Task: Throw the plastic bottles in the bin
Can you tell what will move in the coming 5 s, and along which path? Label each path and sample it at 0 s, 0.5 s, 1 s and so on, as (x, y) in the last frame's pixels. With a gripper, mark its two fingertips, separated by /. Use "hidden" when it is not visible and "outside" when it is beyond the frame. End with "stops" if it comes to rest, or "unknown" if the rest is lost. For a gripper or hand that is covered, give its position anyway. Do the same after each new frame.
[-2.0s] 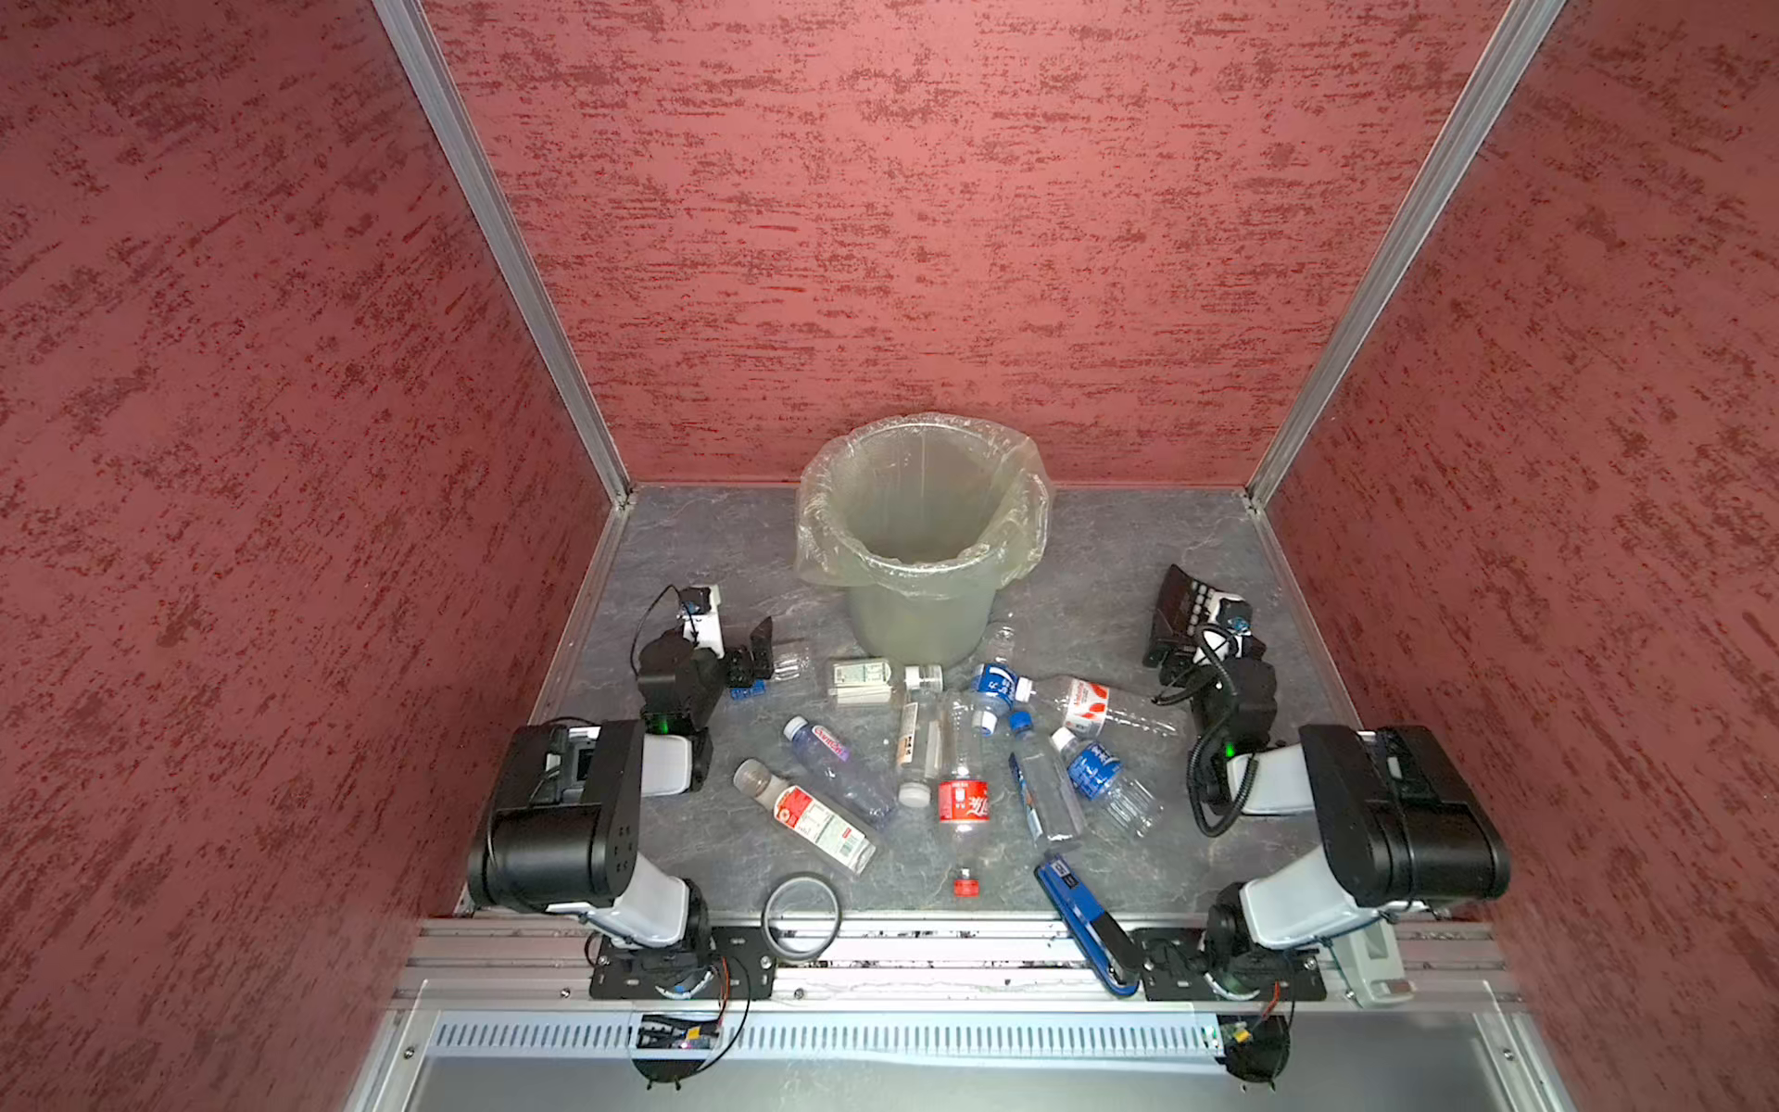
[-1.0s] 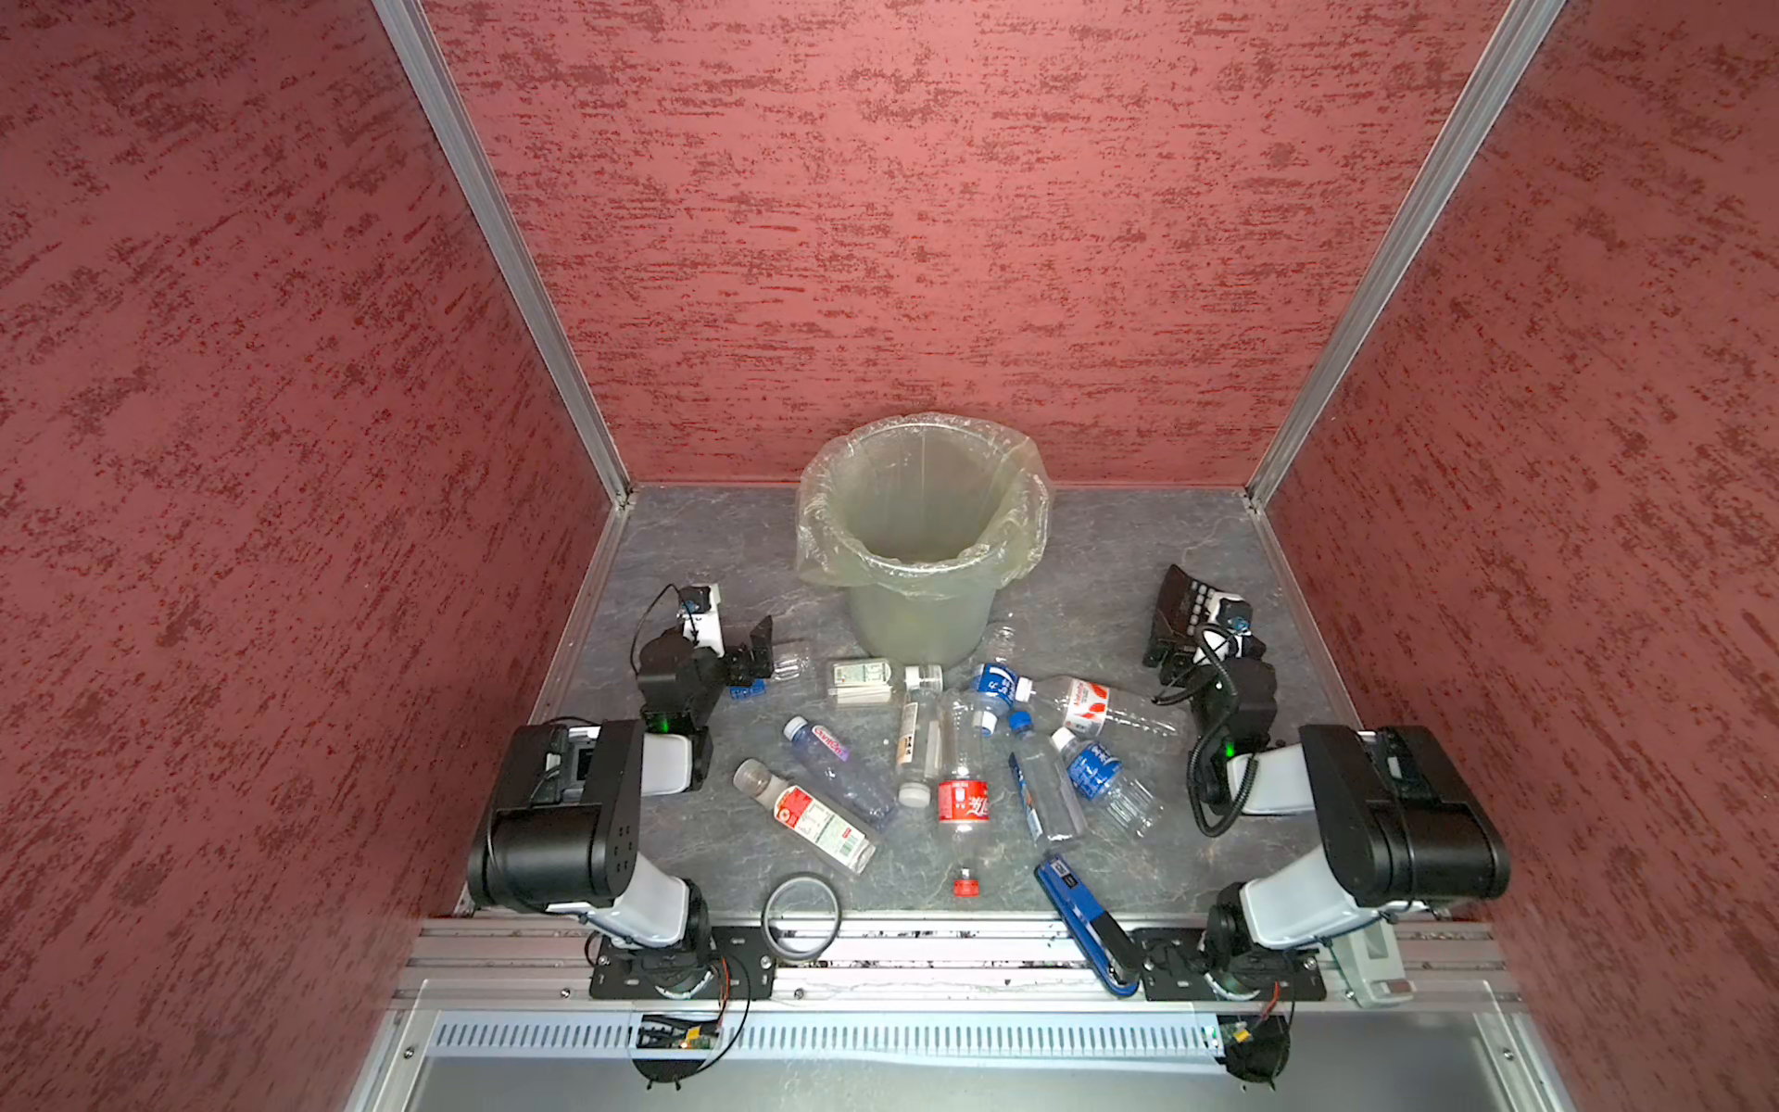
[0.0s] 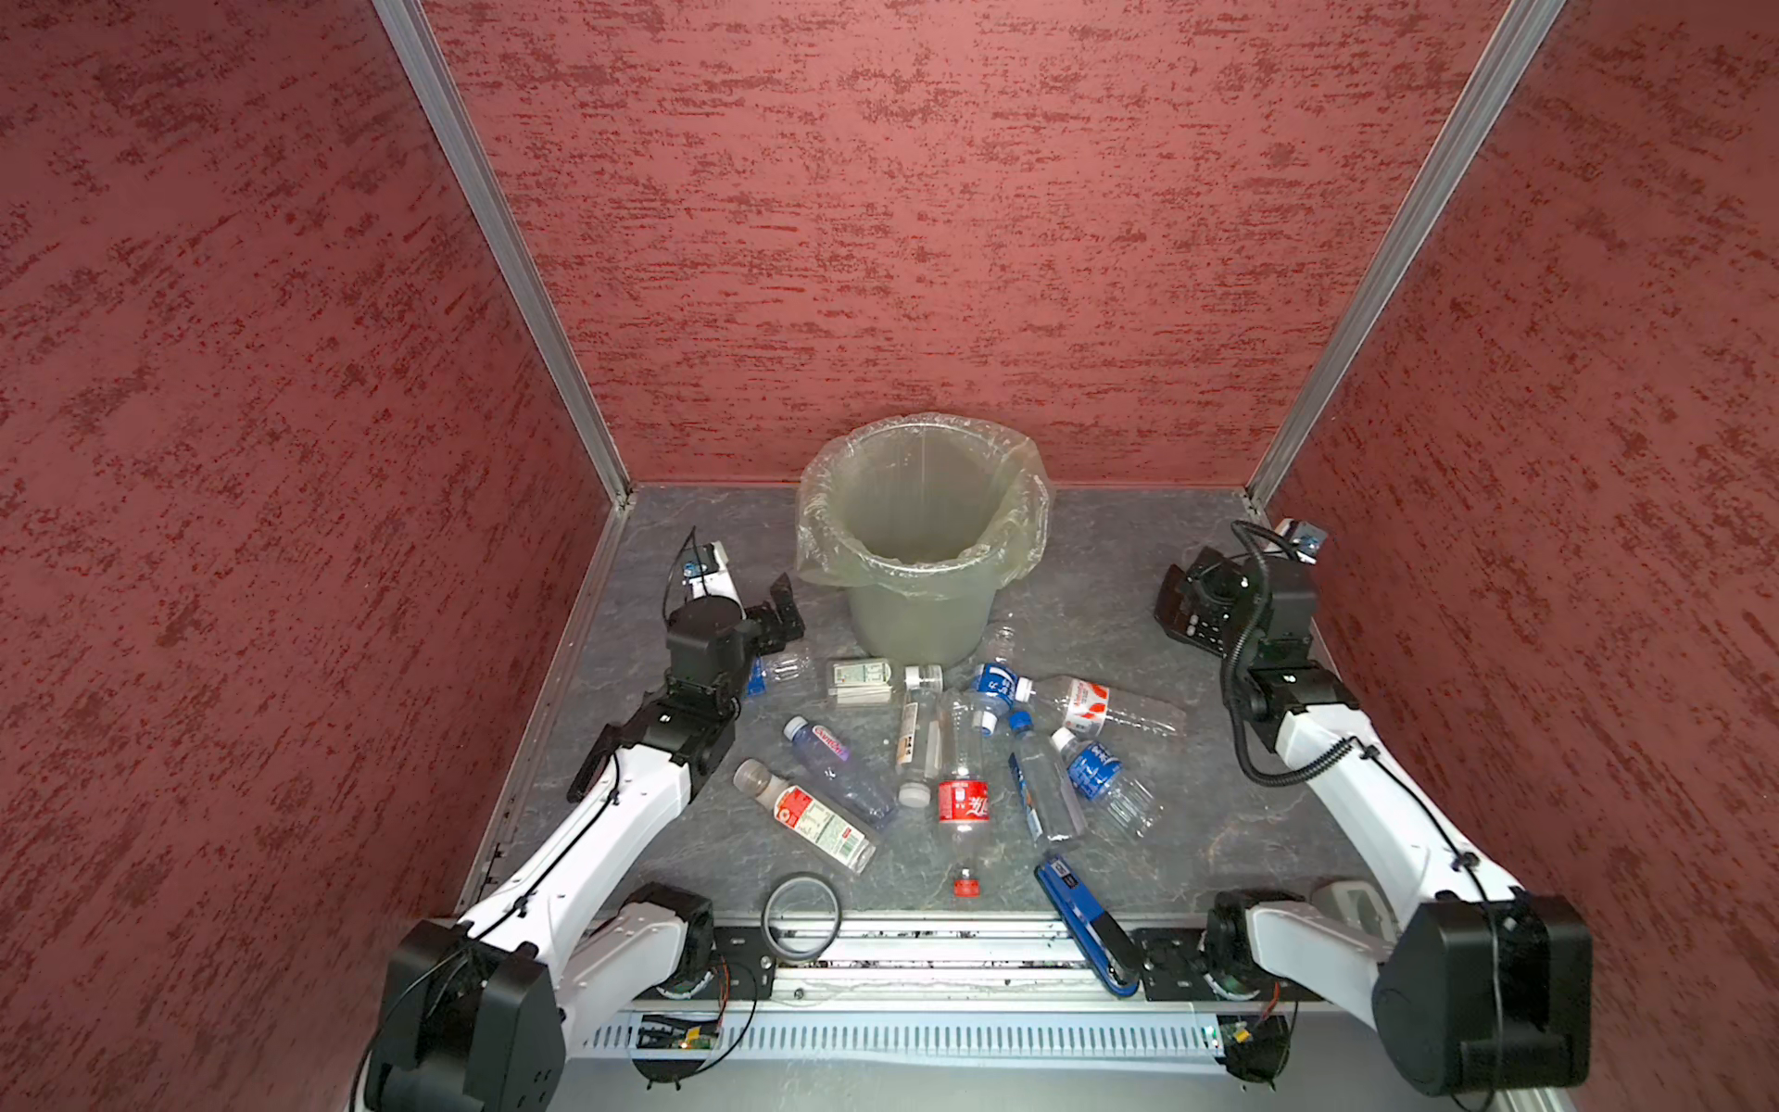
cola bottle with red cap and label: (962, 792) (962, 792) (962, 792) (962, 792) (971, 784) (1001, 724) (1024, 615) (987, 381) (927, 545) (939, 562) hidden
robot's left gripper: (715, 594)/(785, 579) (799, 660)/(866, 658) (778, 755)/(847, 741) (764, 795)/(832, 776) (759, 813)/(827, 794) (763, 821)/(831, 803) (765, 826)/(833, 805) (768, 830)/(836, 807) (767, 835)/(834, 810) (765, 853)/(826, 808) (790, 850)/(845, 800)
robot's right gripper: (1204, 550)/(1269, 584) (1090, 612)/(1154, 623) (968, 728)/(1027, 721) (939, 778)/(996, 771) (948, 774)/(984, 770) (959, 725)/(994, 721) (1015, 641)/(1060, 628) (951, 303)/(1053, 302) (946, 360)/(1036, 347) (1051, 473)/(1140, 462) (1066, 539)/(1150, 531)

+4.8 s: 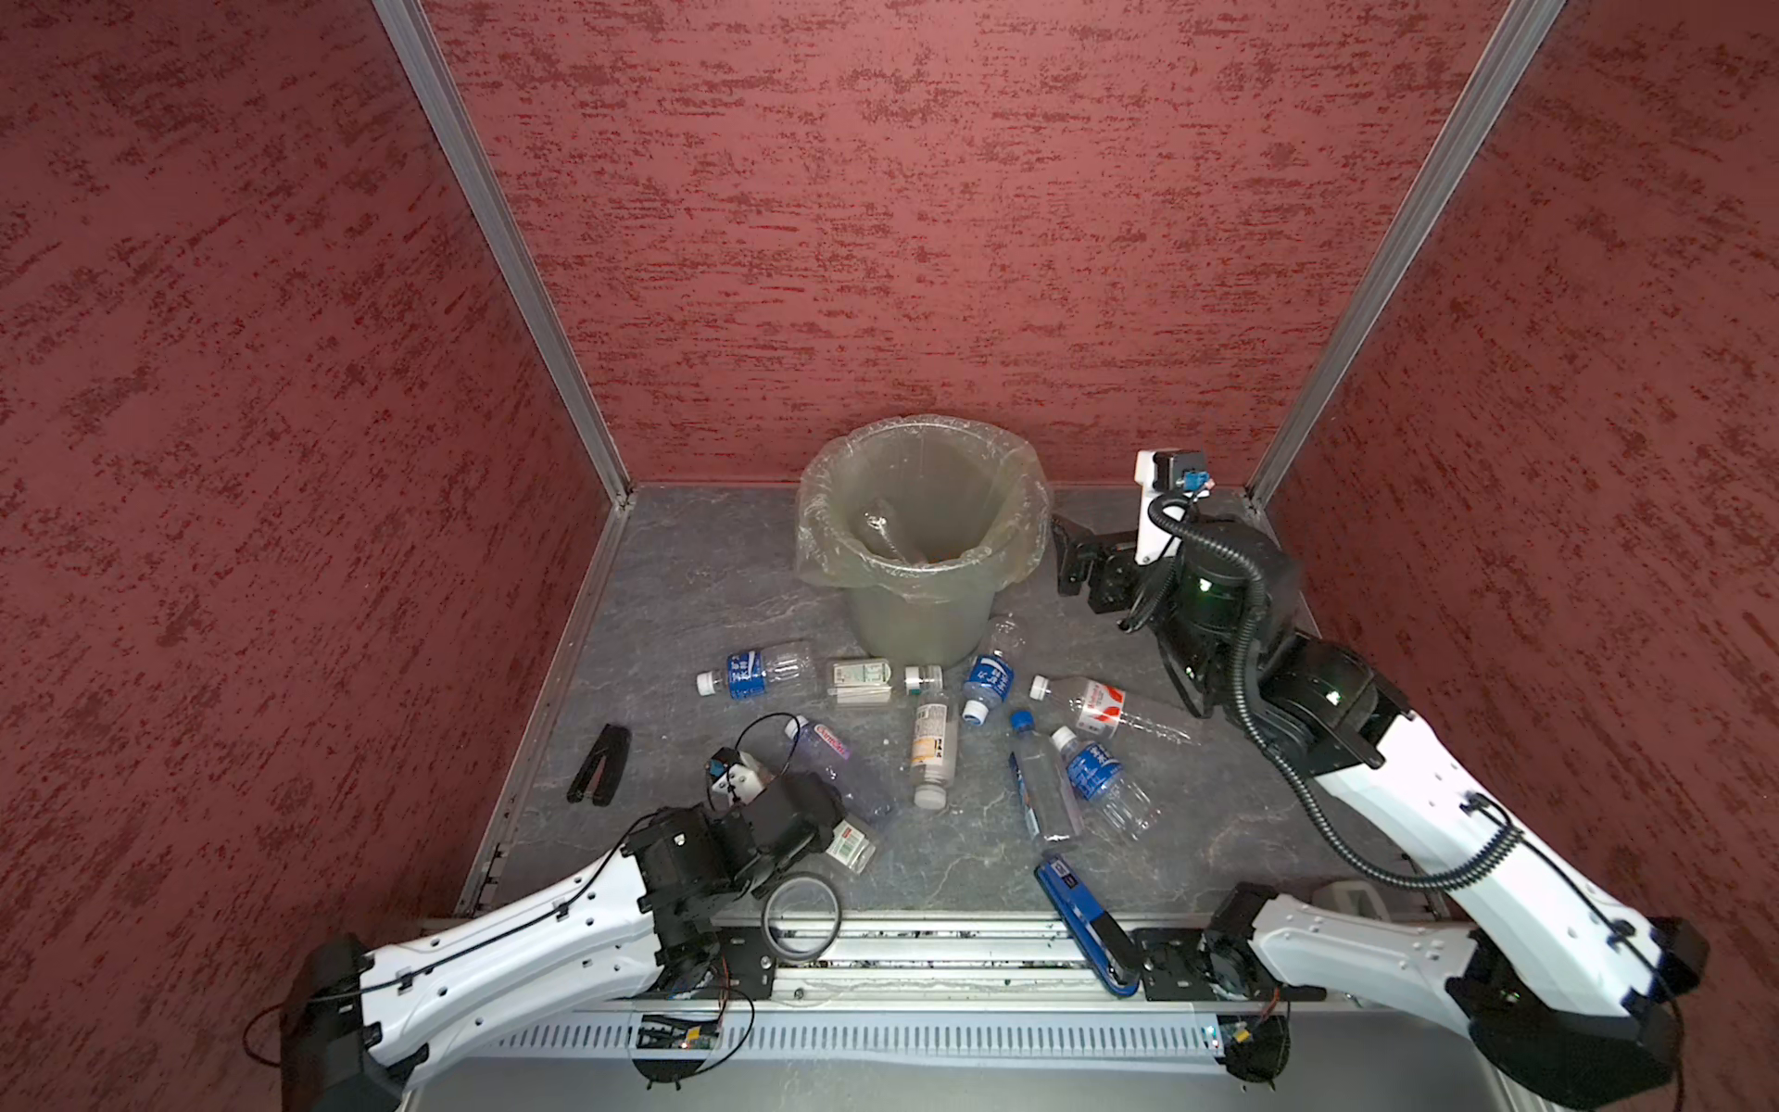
square bottle with white and red label: (806, 817) (803, 822) (800, 826) (798, 823) (804, 774) (818, 668) (853, 517) (916, 488) hidden hidden hidden
robot's left gripper: (781, 848)/(837, 797) (794, 842)/(839, 797) (787, 852)/(828, 807) (798, 834)/(827, 804) (802, 783)/(830, 760) (809, 683)/(844, 683) (854, 561)/(897, 574) (864, 406)/(933, 406) (818, 391)/(897, 398) (791, 494)/(868, 503) (772, 612)/(842, 619)
robot's right gripper: (1058, 518)/(1144, 508) (1088, 553)/(1173, 549) (1091, 552)/(1177, 549) (1092, 561)/(1176, 558) (1089, 586)/(1171, 584) (1086, 630)/(1161, 630) (1086, 646)/(1158, 648) (1090, 645)/(1161, 649) (1072, 659)/(1144, 661) (1062, 676)/(1132, 676) (1050, 708)/(1116, 707)

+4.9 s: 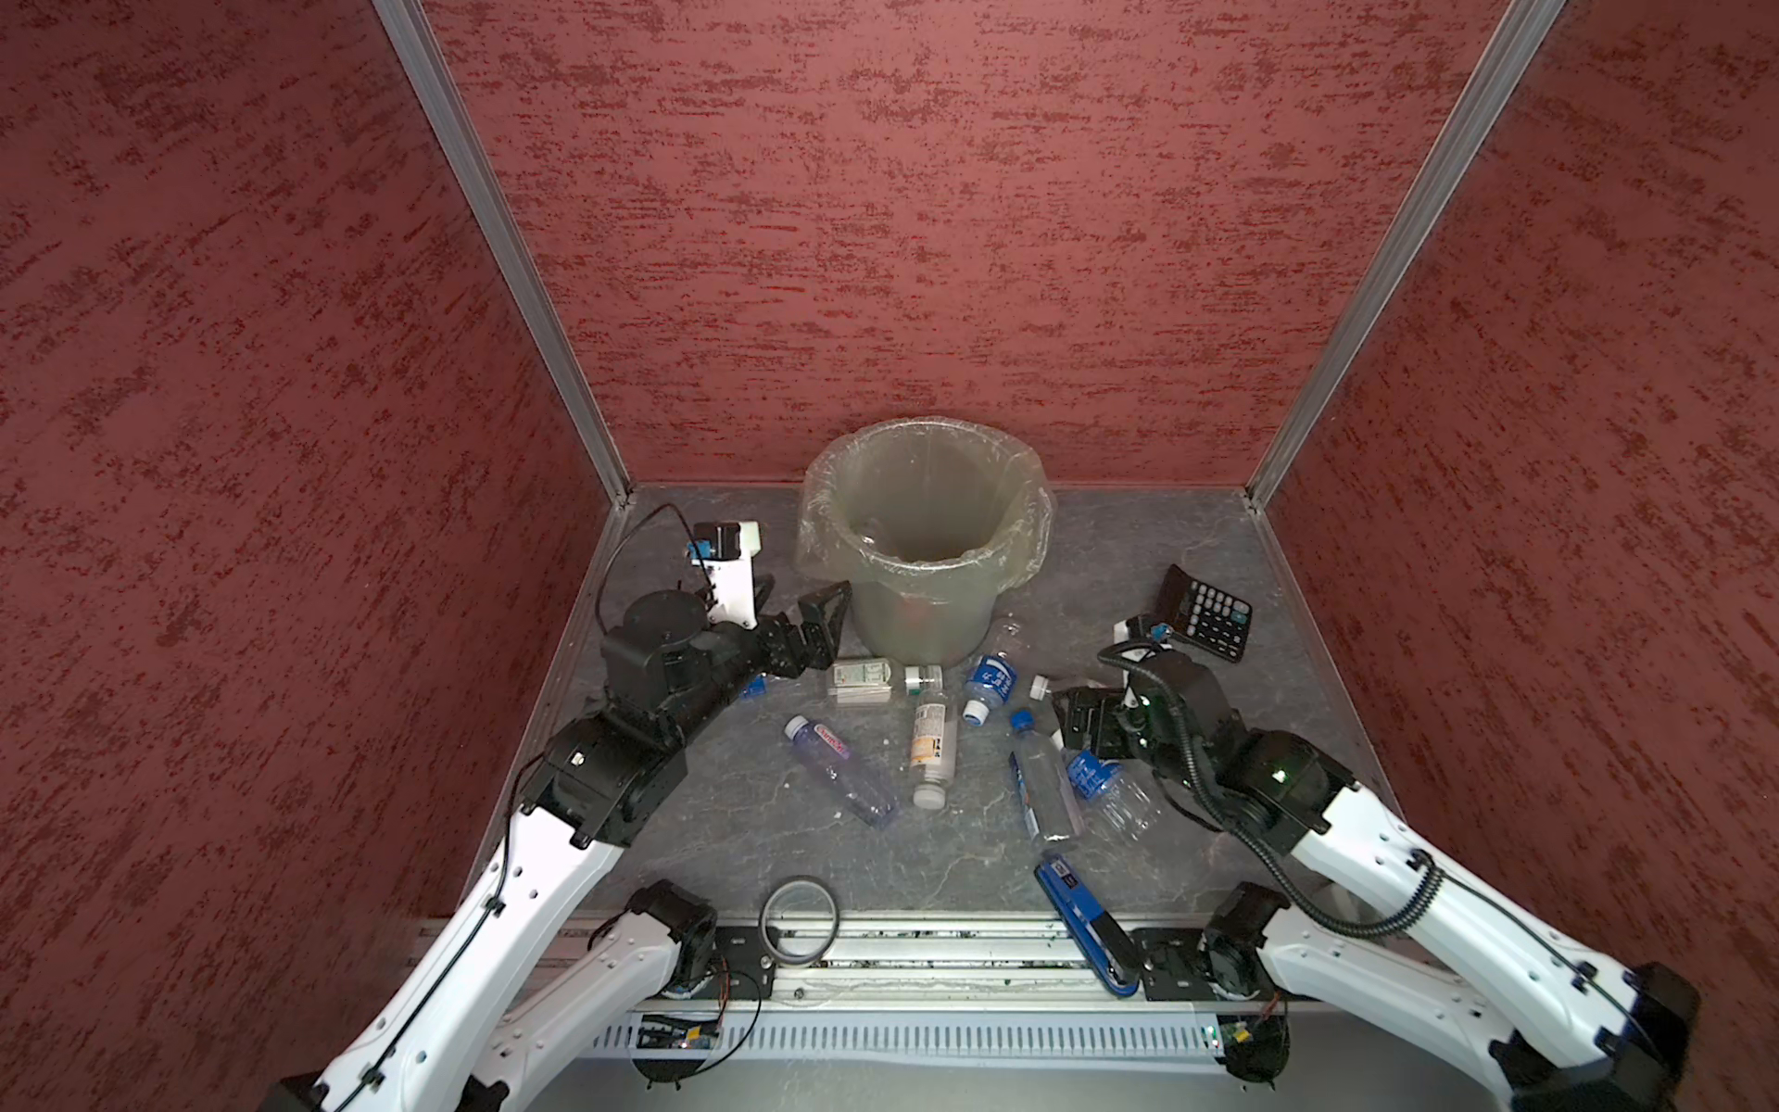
clear bottle with blue cap: (1042, 781) (1042, 781) (1042, 781) (1040, 781) (1032, 779) (1035, 758) (1055, 719) (1077, 626) (1016, 472) (938, 456) (919, 540)
robot's left gripper: (775, 578)/(848, 587) (779, 677)/(844, 676) (788, 714)/(851, 711) (783, 726)/(846, 721) (777, 743)/(838, 737) (780, 750)/(841, 743) stops
robot's right gripper: (1055, 699)/(1123, 699) (1031, 733)/(1092, 729) (1007, 777)/(1068, 769) (1011, 785)/(1066, 776) (1002, 784)/(1051, 774) (1006, 766)/(1043, 759) (1028, 735)/(1065, 725) (1070, 636)/(1108, 628) (1001, 472)/(1050, 468) (930, 352)/(1013, 351) (1035, 364)/(1127, 366)

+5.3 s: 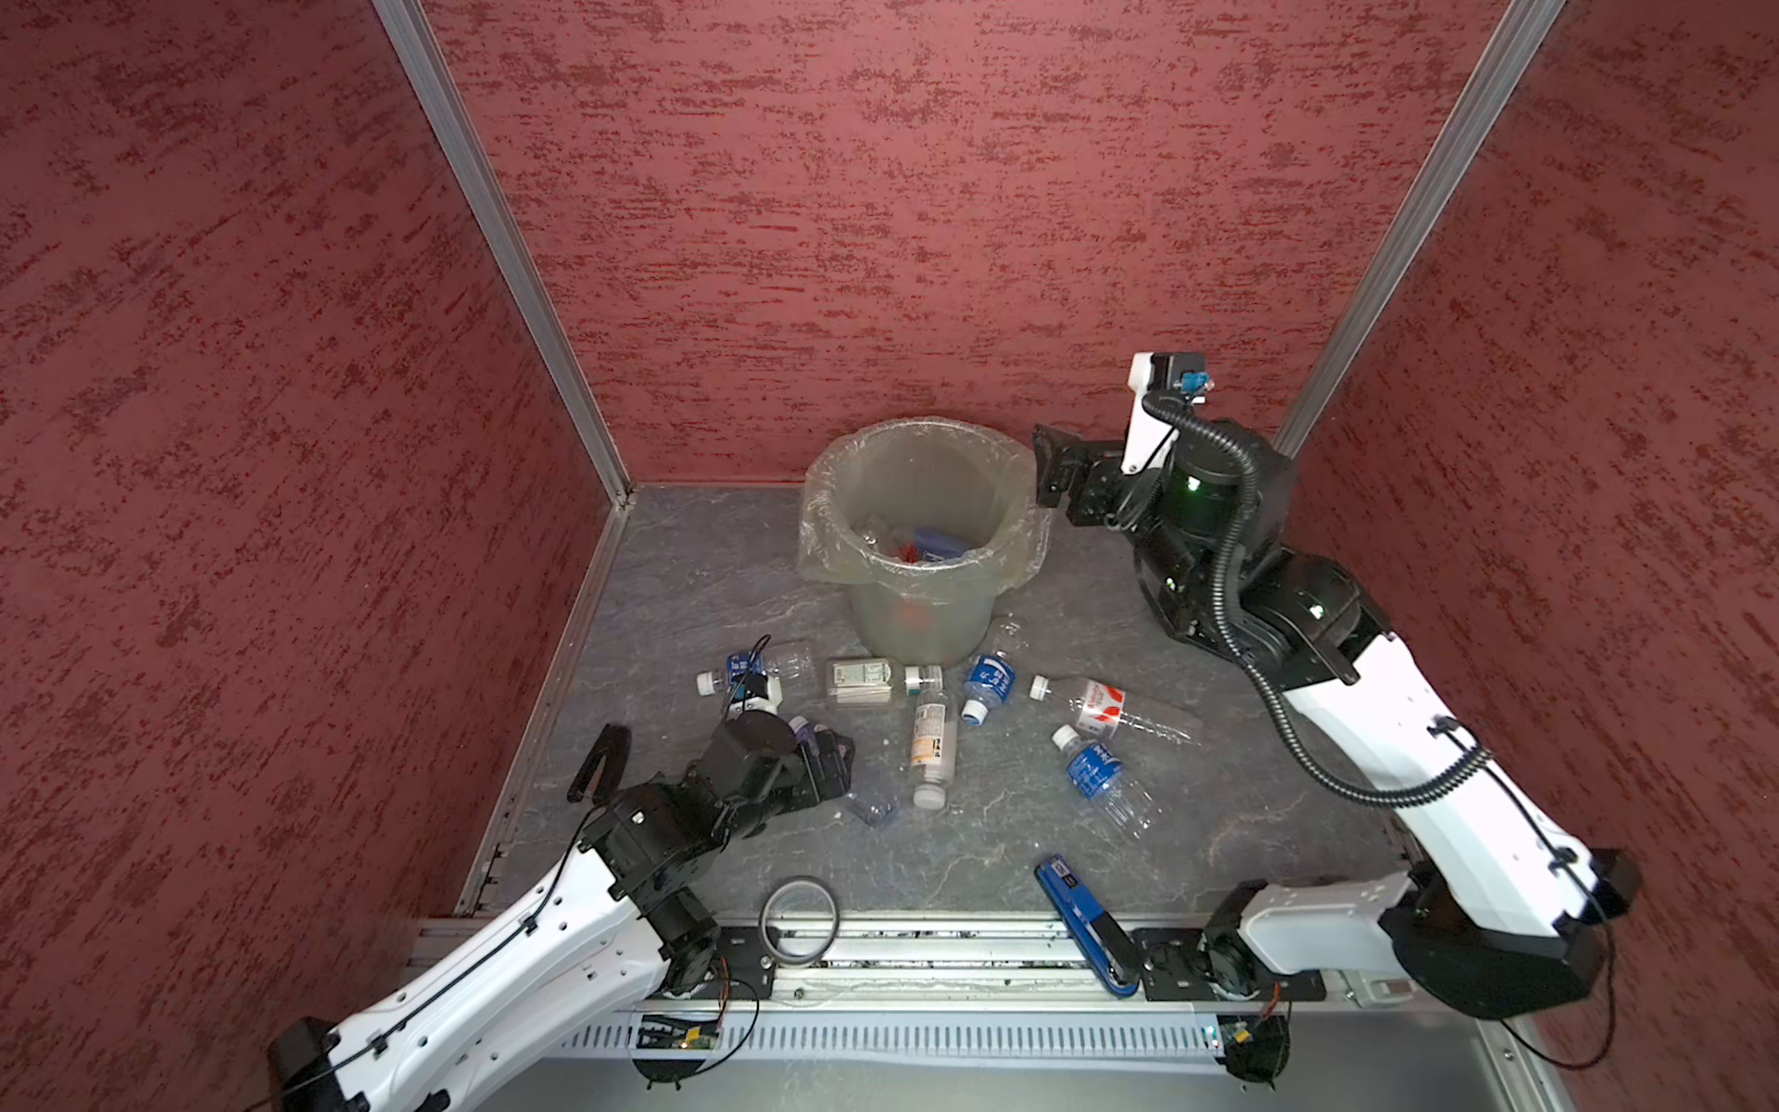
purple-tinted bottle with white cap: (842, 770) (842, 770) (842, 770) (842, 770) (842, 770) (842, 770) (840, 770) (833, 754) (827, 728) (809, 681) (812, 617)
robot's left gripper: (787, 764)/(853, 747) (799, 766)/(863, 746) (803, 776)/(866, 749) (807, 783)/(863, 755) (822, 774)/(874, 745) (820, 777)/(868, 745) (826, 783)/(868, 754) (829, 784)/(862, 761) (827, 750)/(856, 740) (812, 682)/(848, 686) (813, 611)/(856, 624)
robot's right gripper: (1041, 429)/(1128, 427) (1081, 511)/(1165, 508) (1080, 597)/(1158, 593) (1082, 653)/(1156, 652) (1082, 676)/(1152, 678) (1081, 684)/(1150, 686) (1077, 689)/(1144, 690) (1074, 690)/(1136, 691) stops

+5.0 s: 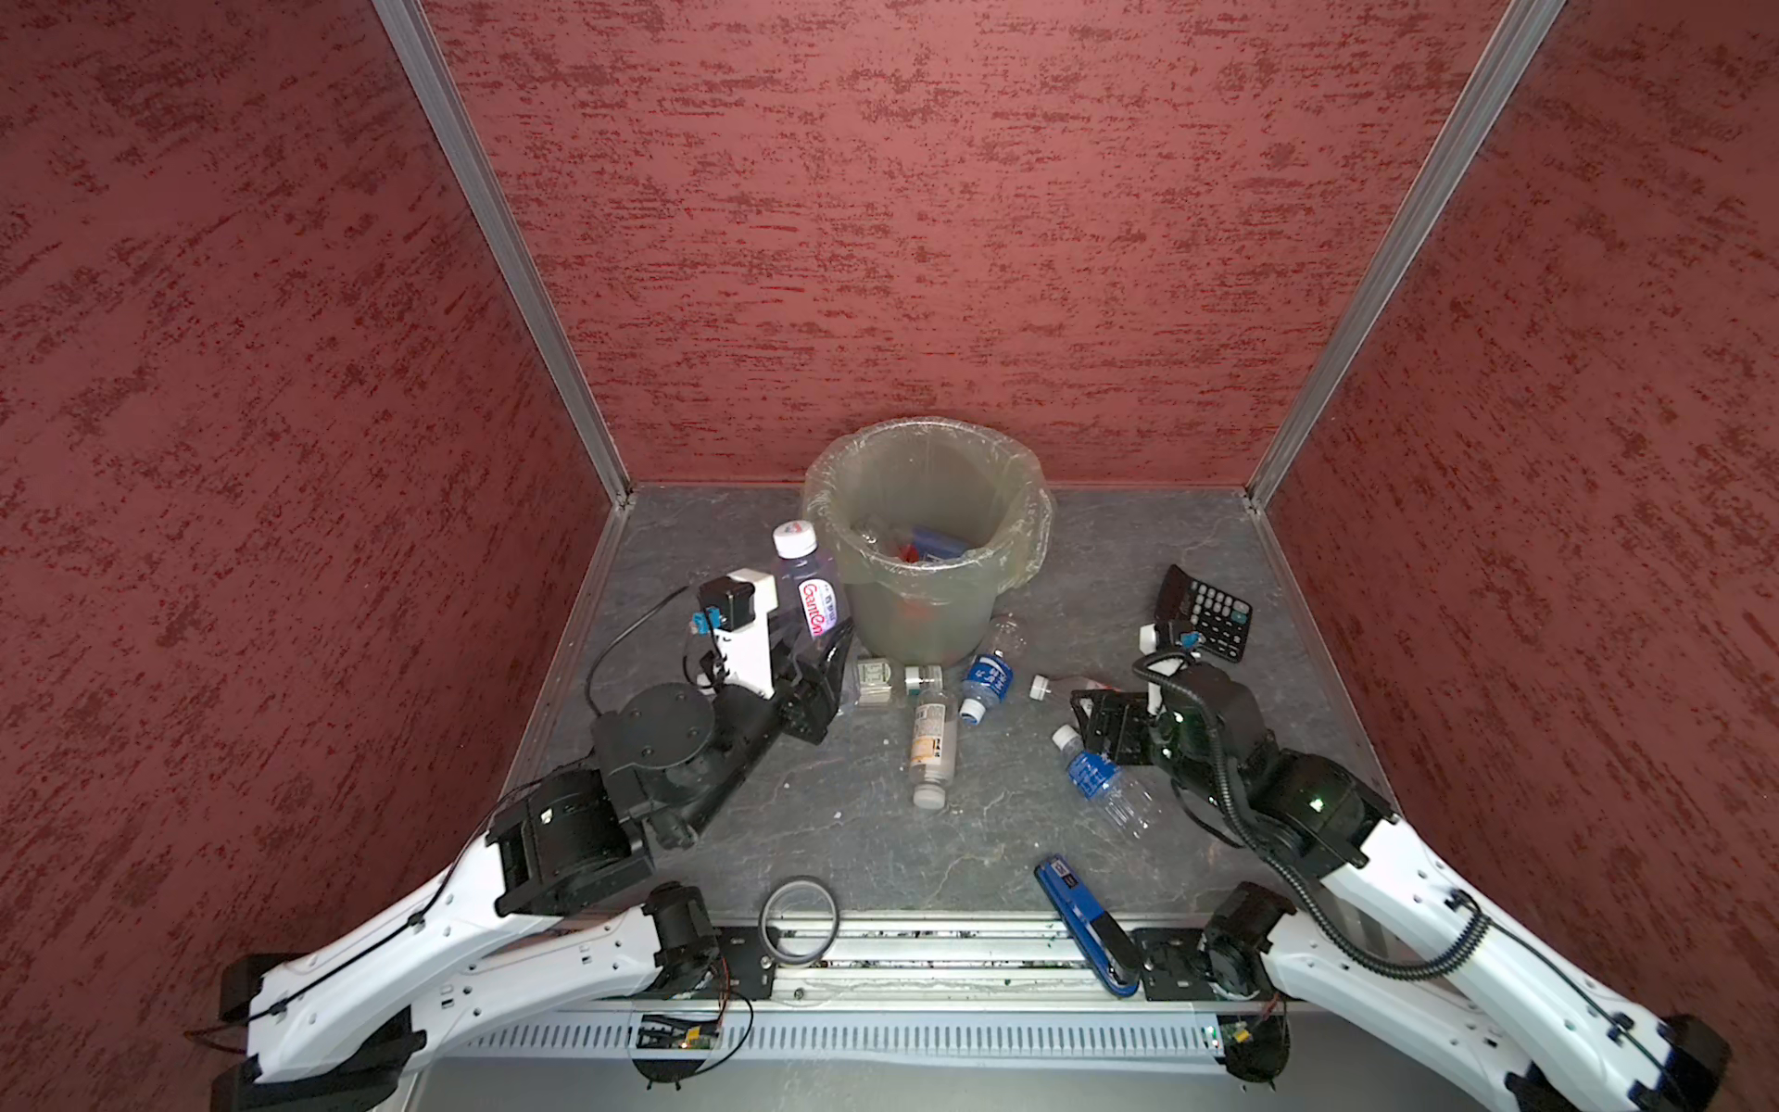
purple-tinted bottle with white cap: (812, 617) (878, 411) (931, 539) stops
blue-label bottle with white cap: (1106, 784) (1106, 784) (1106, 784) (1106, 784) (1106, 784) (1106, 784) (1106, 784) (1104, 783) (1090, 779) (1079, 746) (1095, 694)
robot's left gripper: (813, 611)/(856, 624) (868, 414)/(912, 416) (877, 417)/(946, 412) (849, 440)/(919, 441) (827, 563)/(894, 571) (822, 665)/(884, 670) (823, 705)/(882, 706) (821, 710)/(880, 710) (819, 717)/(877, 713) (817, 726)/(877, 720) (816, 736)/(877, 730)
robot's right gripper: (1072, 698)/(1133, 699) (1077, 686)/(1138, 689) (1091, 691)/(1155, 694) (1078, 703)/(1145, 708) (1072, 733)/(1141, 742) (1073, 749)/(1144, 760) (1069, 775)/(1134, 783) (1055, 777)/(1109, 781) (1054, 774)/(1098, 775) (1044, 742)/(1086, 741) (1070, 685)/(1113, 684)

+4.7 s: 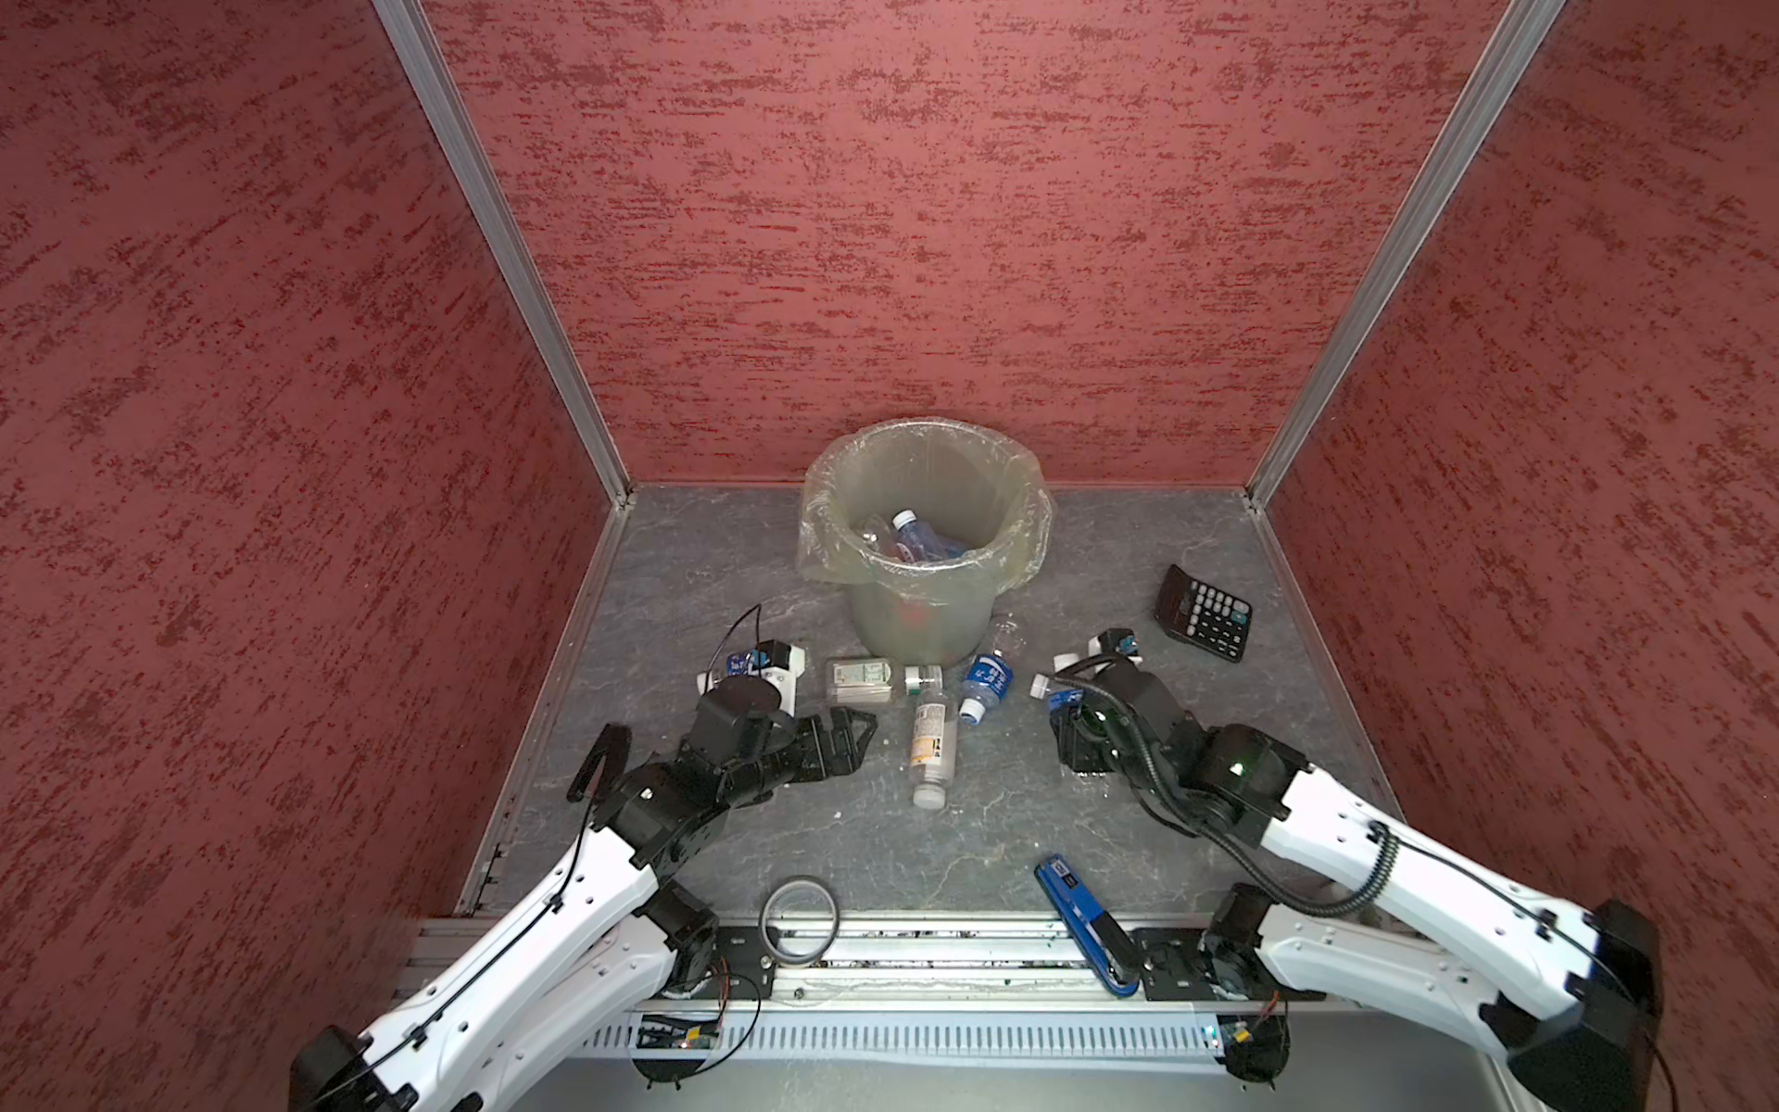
blue-label bottle with white cap: (1078, 728) (1106, 671) (1101, 602) (1018, 525) (945, 499) (944, 520) stops
robot's left gripper: (815, 730)/(875, 723) (818, 738)/(879, 732) (818, 739)/(879, 733) (816, 756)/(876, 748) (820, 759)/(880, 753) (829, 766)/(890, 762) (862, 740)/(926, 741) (895, 718)/(961, 729) (901, 721)/(969, 731) stops
robot's right gripper: (1051, 719)/(1094, 717) (1084, 673)/(1126, 670) (1078, 614)/(1121, 608) (984, 445)/(1035, 441) (944, 366)/(1017, 363) (1018, 396)/(1097, 393) (1079, 502)/(1154, 502) (1087, 600)/(1157, 601) (1100, 636)/(1169, 640) (1102, 659)/(1171, 664) (1104, 660)/(1171, 665)

